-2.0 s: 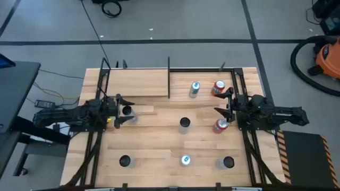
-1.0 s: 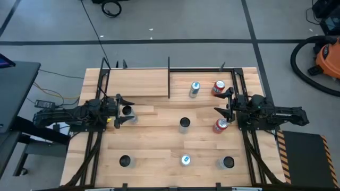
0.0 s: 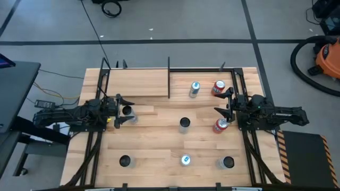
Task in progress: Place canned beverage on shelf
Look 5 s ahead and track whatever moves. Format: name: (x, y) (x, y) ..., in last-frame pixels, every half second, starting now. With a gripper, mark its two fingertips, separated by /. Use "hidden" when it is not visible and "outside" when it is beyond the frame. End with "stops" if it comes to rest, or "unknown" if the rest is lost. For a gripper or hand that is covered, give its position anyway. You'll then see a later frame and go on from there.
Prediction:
robot's left gripper: (135, 104)/(135, 117) (135, 104)/(135, 117) (135, 104)/(135, 117) (135, 104)/(135, 117) (135, 104)/(135, 117) (135, 104)/(135, 117) (135, 104)/(135, 117) (134, 103)/(134, 115) (133, 101)/(133, 113) (132, 99)/(131, 112) (130, 97)/(129, 110)
robot's right gripper: (214, 108)/(214, 95) (214, 108)/(214, 95) (214, 108)/(214, 95) (214, 108)/(214, 95) (214, 107)/(214, 94) (214, 107)/(214, 94) (215, 105)/(215, 93) (216, 105)/(216, 92) (217, 100)/(217, 89) (220, 97)/(221, 85) (220, 98)/(221, 85)

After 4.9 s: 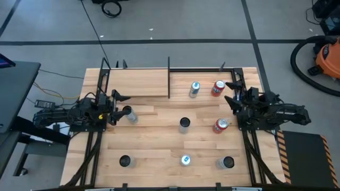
gray can with black top: (184, 125) (184, 125) (184, 125) (184, 125) (184, 125) (184, 125) (184, 126) (184, 126) (180, 119) (177, 92) (174, 64)
robot's left gripper: (131, 98)/(129, 110) (130, 97)/(129, 110) (130, 96)/(129, 110) (130, 97)/(129, 110) (130, 97)/(129, 110) (130, 97)/(129, 110) (130, 97)/(129, 110) (130, 97)/(129, 110) (128, 96)/(128, 109) (129, 93)/(130, 106) (128, 89)/(130, 101)
robot's right gripper: (223, 97)/(224, 84) (208, 100)/(209, 87) (198, 110)/(197, 98) (191, 120)/(188, 107) (187, 129)/(183, 117) (186, 129)/(182, 117) (185, 130)/(181, 118) (185, 129)/(182, 119) (179, 121)/(178, 111) (172, 93)/(172, 83) (174, 66)/(176, 56)

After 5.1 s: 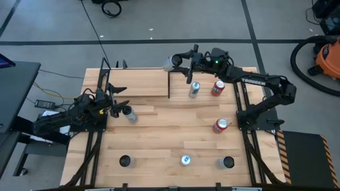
gray can with black top: (172, 63) (161, 60) (160, 63) (160, 69) stops
robot's right gripper: (172, 65)/(175, 54) (159, 60)/(161, 51) (159, 62)/(161, 55) (158, 68)/(160, 61) (158, 70)/(160, 63) (158, 70)/(160, 62) (158, 69)/(161, 61) (158, 69)/(161, 61) (157, 68)/(160, 59) (160, 67)/(161, 58) (180, 69)/(182, 59)

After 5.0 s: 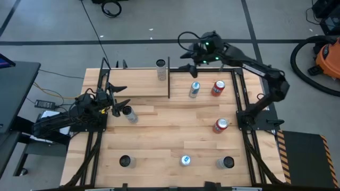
blue and silver can: (194, 90) (194, 90) (194, 90) (194, 90) (194, 90) (194, 89) (194, 87) (193, 86) (186, 78) (176, 50) (158, 52)
robot's right gripper: (180, 69)/(182, 59) (197, 78)/(200, 68) (197, 85)/(199, 75) (195, 88)/(197, 79) (195, 90)/(196, 81) (194, 90)/(196, 81) (192, 92)/(194, 84) (191, 88)/(193, 81) (184, 79)/(186, 71) (175, 53)/(179, 44) (158, 54)/(161, 45)

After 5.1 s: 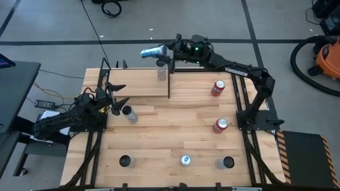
blue and silver can: (154, 52) (149, 70) (152, 74) (152, 76) (152, 77) (152, 78) (153, 78) (153, 79) (154, 78) (155, 78) (151, 82)
robot's left gripper: (126, 85)/(130, 97) (126, 86)/(130, 97) (126, 79)/(131, 90) (138, 73)/(143, 83) (150, 76)/(151, 87) (152, 77)/(154, 88) (152, 79)/(153, 86) (153, 80)/(154, 87) (154, 79)/(155, 86) (155, 77)/(156, 85) (152, 80)/(153, 87)
robot's right gripper: (155, 56)/(158, 47) (151, 73)/(151, 64) (153, 76)/(153, 68) (153, 79)/(153, 71) (154, 80)/(153, 72) (154, 80)/(153, 73) (154, 81)/(153, 73) (154, 81)/(153, 73) (157, 77)/(156, 67) (161, 76)/(160, 67) (163, 79)/(162, 70)

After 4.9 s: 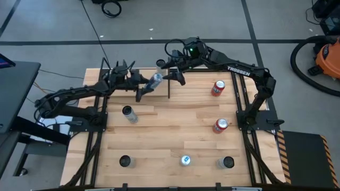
blue and silver can: (153, 83) (145, 78) (137, 73) (136, 73) (138, 75) (139, 76) (140, 78) (140, 78) (139, 77) (142, 81) (142, 82)
robot's left gripper: (153, 82)/(154, 89) (145, 74)/(148, 80) (138, 73)/(141, 78) (135, 74)/(139, 79) (139, 75)/(142, 81) (139, 75)/(142, 81) (141, 78)/(144, 85) (143, 78)/(145, 85) (141, 78)/(142, 84) (144, 82)/(143, 89) (146, 83)/(145, 90)
robot's right gripper: (163, 78)/(161, 69) (163, 79)/(162, 70) (162, 82)/(160, 72) (161, 81)/(159, 71) (161, 80)/(159, 70) (159, 76)/(158, 64) (155, 69)/(153, 55) (151, 62)/(147, 50) (151, 69)/(145, 58) (148, 71)/(143, 60) (147, 79)/(141, 67)

